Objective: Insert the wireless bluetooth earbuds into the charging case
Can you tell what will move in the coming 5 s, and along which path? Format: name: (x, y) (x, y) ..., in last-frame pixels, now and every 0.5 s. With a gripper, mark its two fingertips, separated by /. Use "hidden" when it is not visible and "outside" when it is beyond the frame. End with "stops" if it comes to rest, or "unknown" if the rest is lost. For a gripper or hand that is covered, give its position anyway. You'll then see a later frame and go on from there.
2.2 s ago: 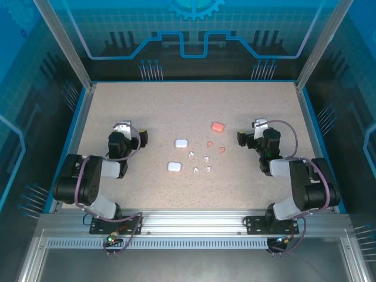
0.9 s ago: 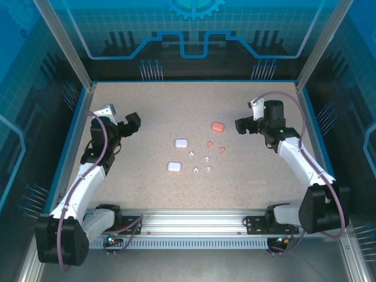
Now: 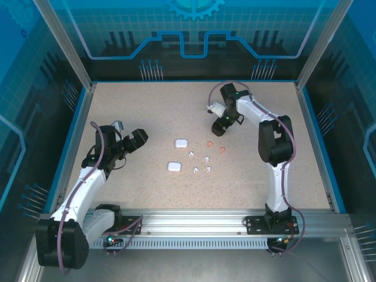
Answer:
pink charging case: hidden hidden hidden hidden (206, 132) (200, 139) (199, 139) (199, 139) (197, 135) (195, 133) (193, 133)
robot's left gripper: (130, 145)/(145, 135) (130, 146)/(145, 137) (130, 147)/(145, 137) (140, 142)/(153, 133) (173, 136)/(181, 132) (190, 139)/(198, 137) (197, 142)/(201, 141) (198, 142)/(200, 141) (196, 137)/(197, 138) (192, 135)/(193, 138) (192, 133)/(193, 136)
robot's right gripper: (216, 133)/(226, 122) (214, 134)/(221, 125) (216, 132)/(220, 126) (216, 131)/(220, 125) (205, 140)/(209, 132) (199, 145)/(202, 136) (198, 145)/(201, 136) (198, 146)/(203, 135) (207, 151)/(218, 131) (205, 147)/(215, 130) (199, 136)/(206, 122)

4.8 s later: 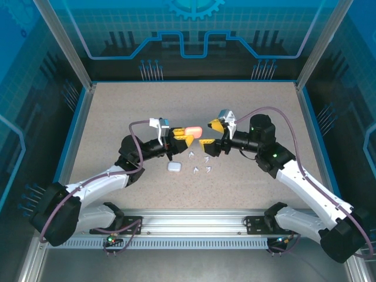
pink charging case: (193, 133) (193, 132) (193, 130) (191, 133) (186, 137) stops
robot's left gripper: (192, 133)/(193, 137) (192, 133)/(194, 136) (193, 133)/(194, 136) (190, 136)/(192, 139) (185, 140)/(186, 144) stops
robot's right gripper: (200, 141)/(208, 126) (197, 131)/(204, 120) (194, 123)/(201, 112) (211, 118)/(223, 111) (219, 144)/(232, 143) (218, 146)/(229, 146) (218, 148)/(226, 148) (217, 148)/(223, 148) (217, 149)/(223, 148) (218, 149)/(223, 149) (220, 147)/(224, 146)

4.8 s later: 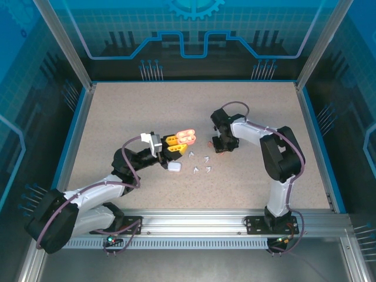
pink earbud: (222, 152) hidden hidden hidden hidden hidden hidden (187, 141) (184, 140) (181, 141) (180, 142)
robot's right gripper: (220, 151)/(224, 150) (217, 137)/(221, 135) (209, 136)/(213, 131) (198, 134)/(200, 128) (195, 135)/(197, 130) (195, 136)/(197, 131) (194, 139)/(196, 133) (189, 138)/(195, 124) (217, 125)/(236, 115) (211, 148)/(225, 146) (203, 146)/(216, 146)

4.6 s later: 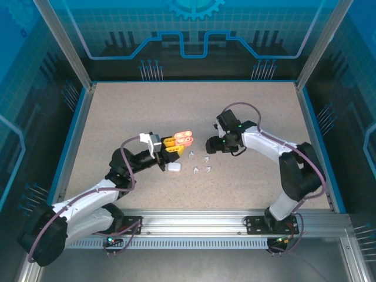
pink charging case: (183, 139) (183, 139) (182, 139) (182, 139) (181, 139) (180, 139) (180, 139) (184, 138) (192, 138) (200, 137) (203, 136)
pink earbud: (180, 142) (180, 142) (179, 142) (179, 142) (178, 142) (178, 142) (177, 142) (181, 141) (189, 140) (197, 139) (200, 138)
robot's left gripper: (182, 142)/(184, 146) (182, 142)/(184, 145) (181, 141)/(183, 145) (180, 142)/(182, 146) (179, 142)/(181, 146) (179, 142)/(181, 146) (179, 142)/(181, 146) (179, 140)/(181, 143) (191, 141)/(193, 145) (201, 139)/(203, 143) (203, 138)/(206, 141)
robot's right gripper: (210, 150)/(223, 149) (202, 145)/(215, 145) (201, 144)/(213, 144) (199, 143)/(210, 143) (200, 144)/(209, 143) (202, 144)/(209, 144) (203, 144)/(208, 144) (204, 131)/(209, 131) (210, 121)/(215, 120) (205, 129)/(209, 126) (202, 130)/(206, 128)

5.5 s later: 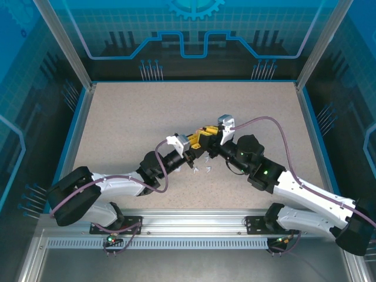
robot's left gripper: (203, 137)/(206, 141) (202, 137)/(205, 140) (202, 136)/(205, 139) (202, 136)/(205, 139) (201, 138)/(204, 141) (200, 139)/(202, 143) (201, 141)/(203, 144) (201, 142)/(204, 145) (201, 135)/(204, 137) (204, 135)/(207, 135) (210, 142)/(213, 142)
robot's right gripper: (199, 131)/(204, 129) (197, 132)/(202, 129) (197, 132)/(203, 129) (200, 132)/(206, 129) (204, 122)/(220, 113) (200, 132)/(211, 125) (194, 137)/(202, 131) (201, 137)/(209, 129) (225, 135)/(245, 132) (233, 142)/(253, 141) (236, 143)/(256, 143)

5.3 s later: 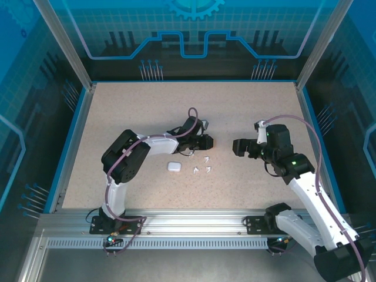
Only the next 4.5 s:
robot's left gripper: (208, 144)/(211, 144) (203, 143)/(212, 142) (191, 134)/(201, 135) (153, 131)/(169, 131) (131, 133)/(151, 133) (128, 135)/(148, 136) (128, 136)/(149, 136) (128, 136)/(149, 136) (129, 137)/(149, 136) (145, 142)/(161, 141)
robot's right gripper: (236, 143)/(256, 143) (235, 143)/(255, 142) (230, 145)/(249, 143) (214, 145)/(232, 137) (194, 142)/(206, 127) (184, 147)/(192, 131) (181, 152)/(186, 137) (181, 152)/(184, 143) (183, 152)/(186, 145) (191, 144)/(195, 136)

